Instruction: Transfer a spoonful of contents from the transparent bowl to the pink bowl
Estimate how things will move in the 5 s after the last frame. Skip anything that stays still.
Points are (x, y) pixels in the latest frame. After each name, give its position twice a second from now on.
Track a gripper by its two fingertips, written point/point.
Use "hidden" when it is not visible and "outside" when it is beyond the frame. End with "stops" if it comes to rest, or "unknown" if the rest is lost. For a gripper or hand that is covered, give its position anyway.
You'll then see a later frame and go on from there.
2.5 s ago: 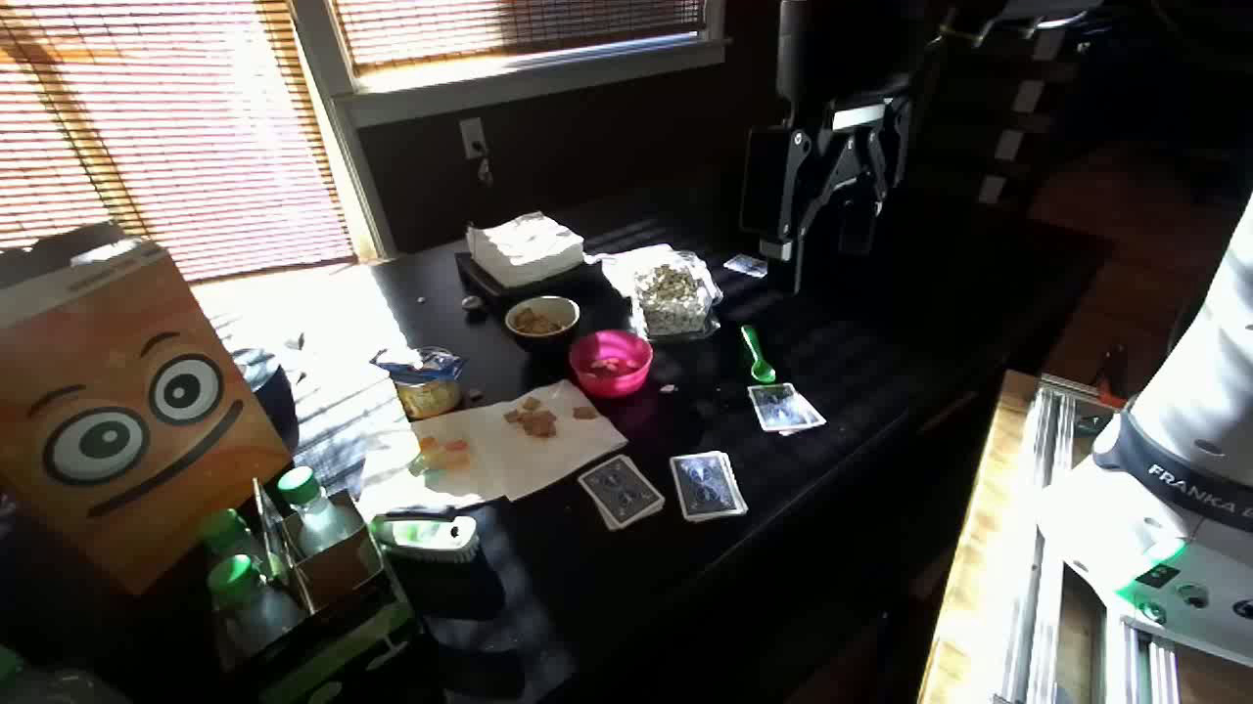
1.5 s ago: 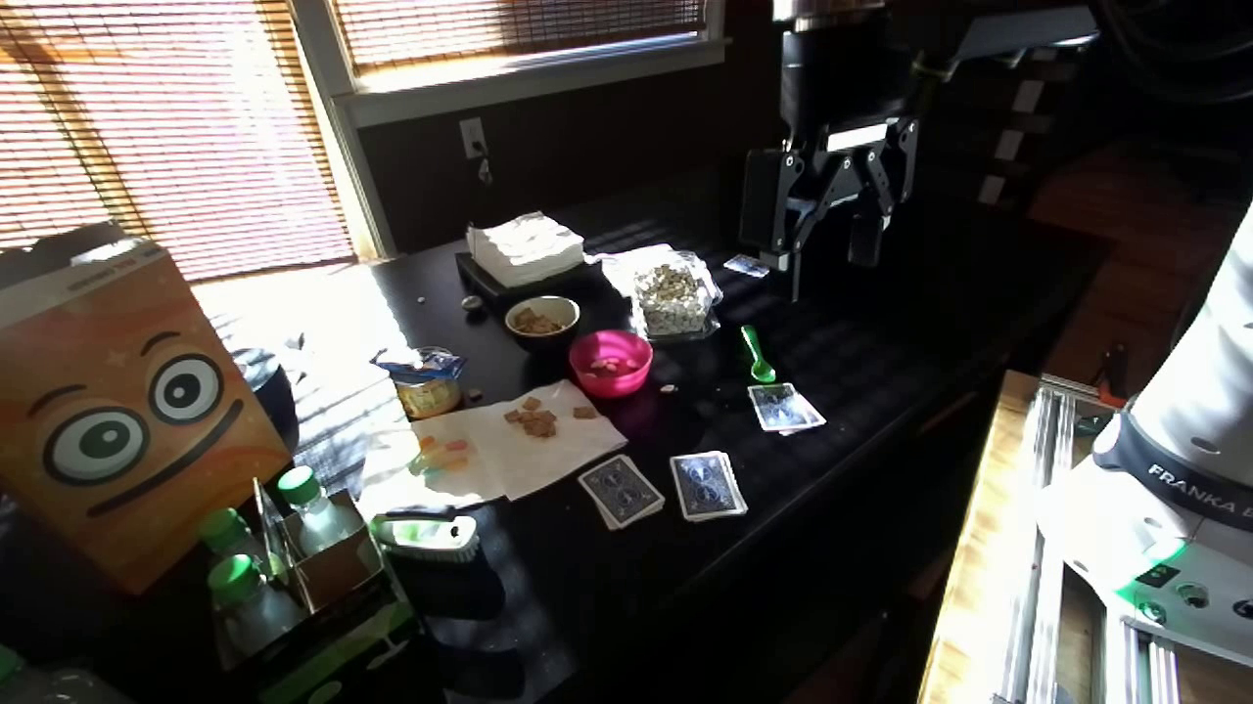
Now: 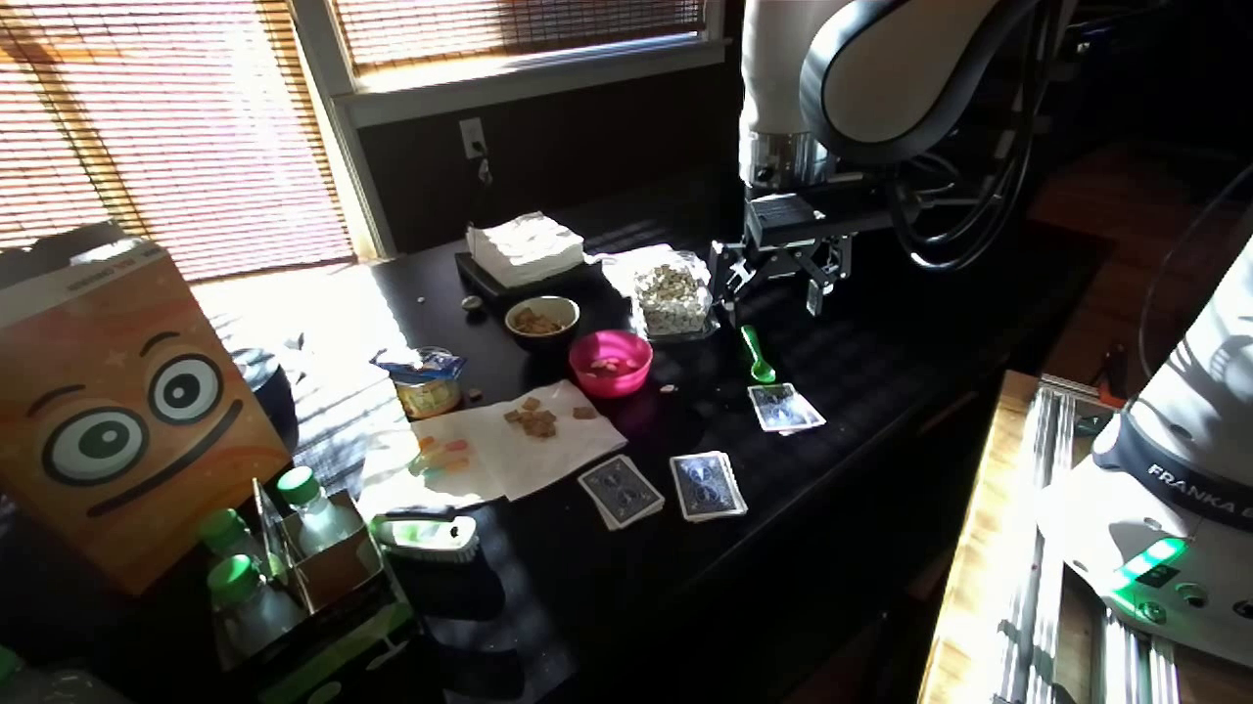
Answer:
green plastic spoon: (756, 354) (756, 354) (756, 354) (756, 354) (756, 354) (756, 354) (756, 354) (756, 354) (755, 355) (757, 349) (750, 325)
gripper: (807, 309)/(736, 322) (817, 322)/(748, 330) (802, 340)/(739, 340) (787, 353)/(727, 350) (780, 350)/(723, 348) (773, 347)/(717, 346) (770, 348)/(719, 347) (757, 349)/(734, 349) (751, 350)/(739, 350) (763, 357)/(749, 357) (751, 331)/(736, 329)

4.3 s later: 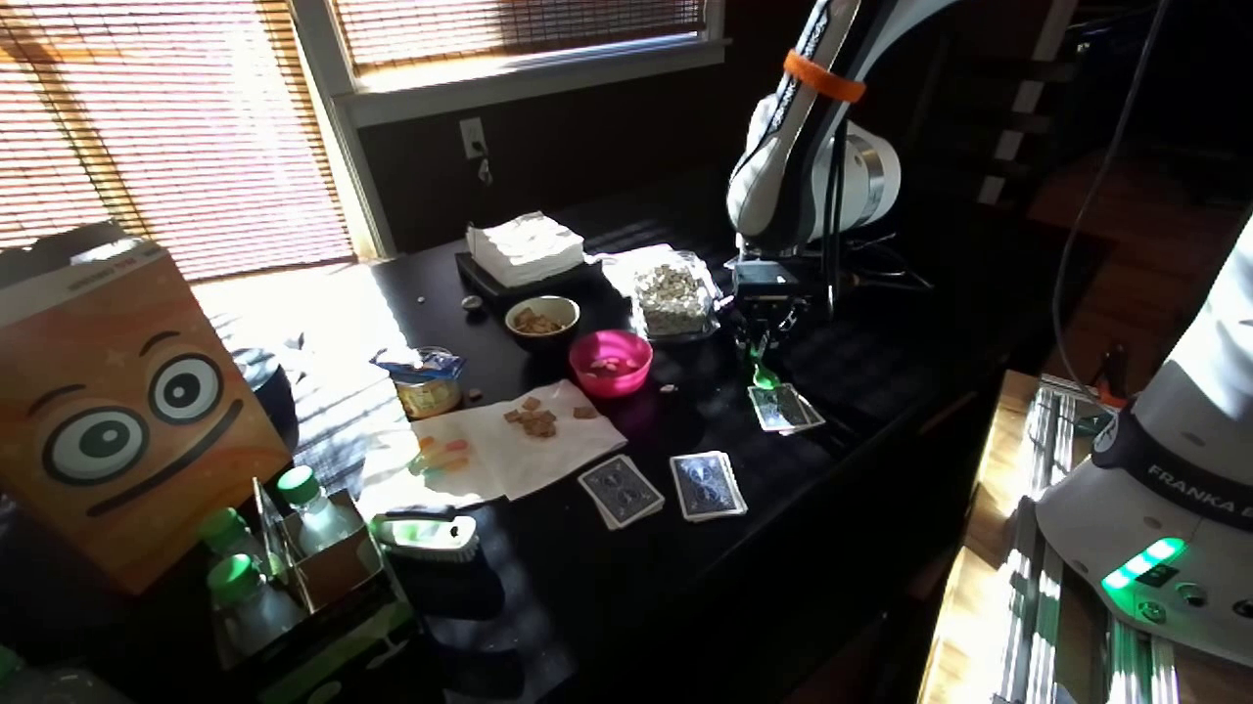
green plastic spoon: (758, 356) (756, 334) (734, 305) (711, 276) (691, 249) (690, 243) (688, 240) (684, 246) (680, 252) (677, 258) (673, 267)
gripper: (759, 358)/(745, 359) (761, 343)/(746, 342) (715, 294)/(701, 289) (693, 262)/(680, 255) (693, 262)/(680, 255) (685, 233)/(674, 225) (696, 236)/(686, 229) (690, 231)/(679, 225) (688, 231)/(677, 227) (686, 241)/(675, 238) (681, 250)/(670, 248)

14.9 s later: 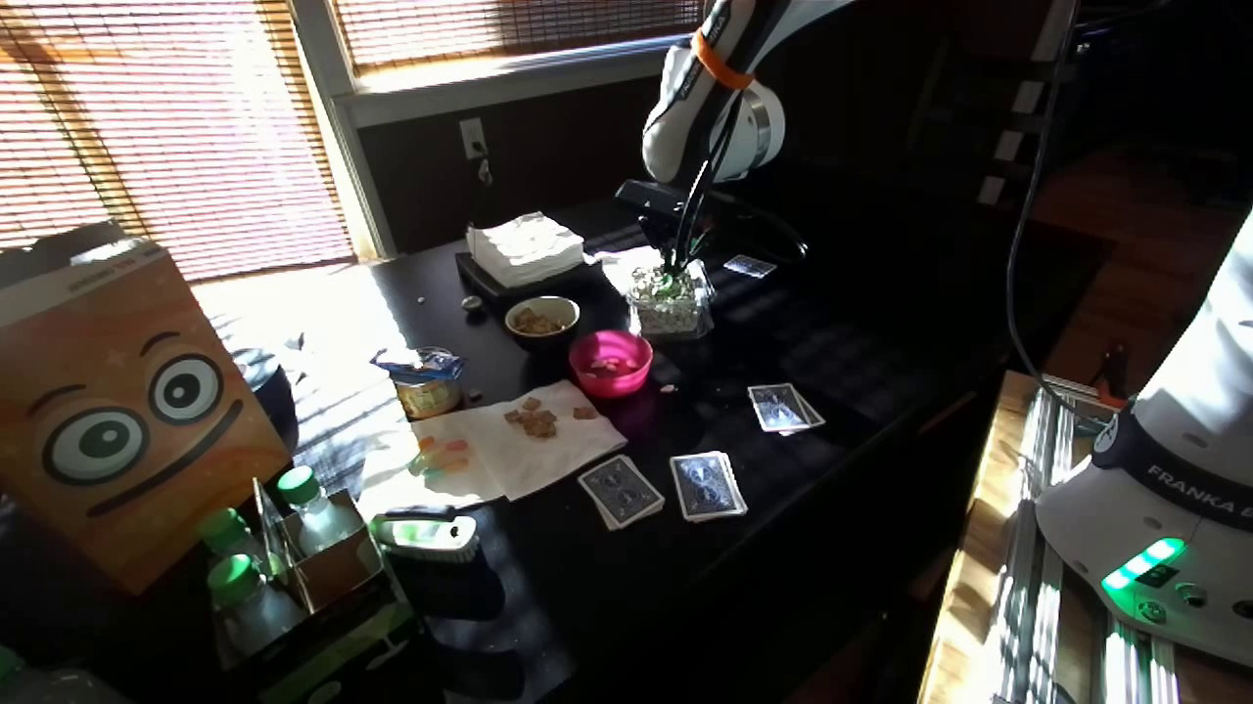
green plastic spoon: (673, 258) (672, 247) (671, 239) (674, 237) (674, 242) (667, 255) (659, 259) (632, 267) (611, 262) (601, 261) (593, 261)
spoonful of pale seeds: (662, 284) (661, 274) (660, 266) (662, 265) (663, 271) (657, 284) (647, 289) (621, 298) (599, 295) stops
gripper: (675, 273)/(668, 270) (669, 259)/(662, 256) (671, 254)/(664, 251) (673, 253)/(666, 249) (675, 260)/(667, 257) (667, 267)/(659, 264) (662, 271)/(654, 268) (632, 282)/(624, 279) (607, 275)/(598, 271) (593, 270)/(584, 267) (592, 271)/(584, 269)

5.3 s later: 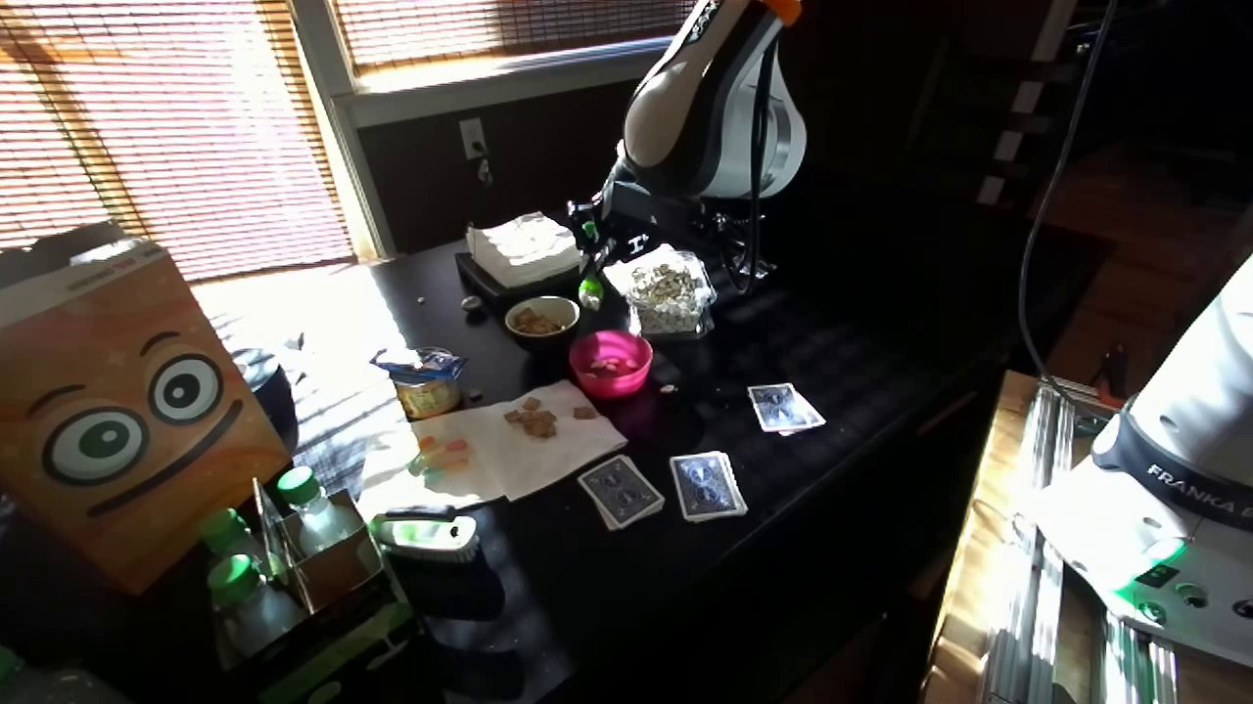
green plastic spoon: (591, 262) (580, 257) (571, 250) (574, 251) (579, 251) (584, 252) (583, 253) (579, 255) (576, 256) (574, 244) (574, 237)
spoonful of pale seeds: (591, 299) (580, 294) (574, 288) (581, 290) (587, 292) (594, 293) (599, 314) (604, 340) (609, 366) stops
gripper: (590, 273)/(582, 270) (578, 267)/(570, 264) (568, 259)/(560, 257) (580, 257)/(573, 255) (580, 255)/(574, 253) (585, 259)/(579, 257) (585, 264)/(579, 263) (581, 265)/(576, 263) (574, 265)/(570, 264) (571, 253)/(568, 252) (570, 241)/(567, 240)

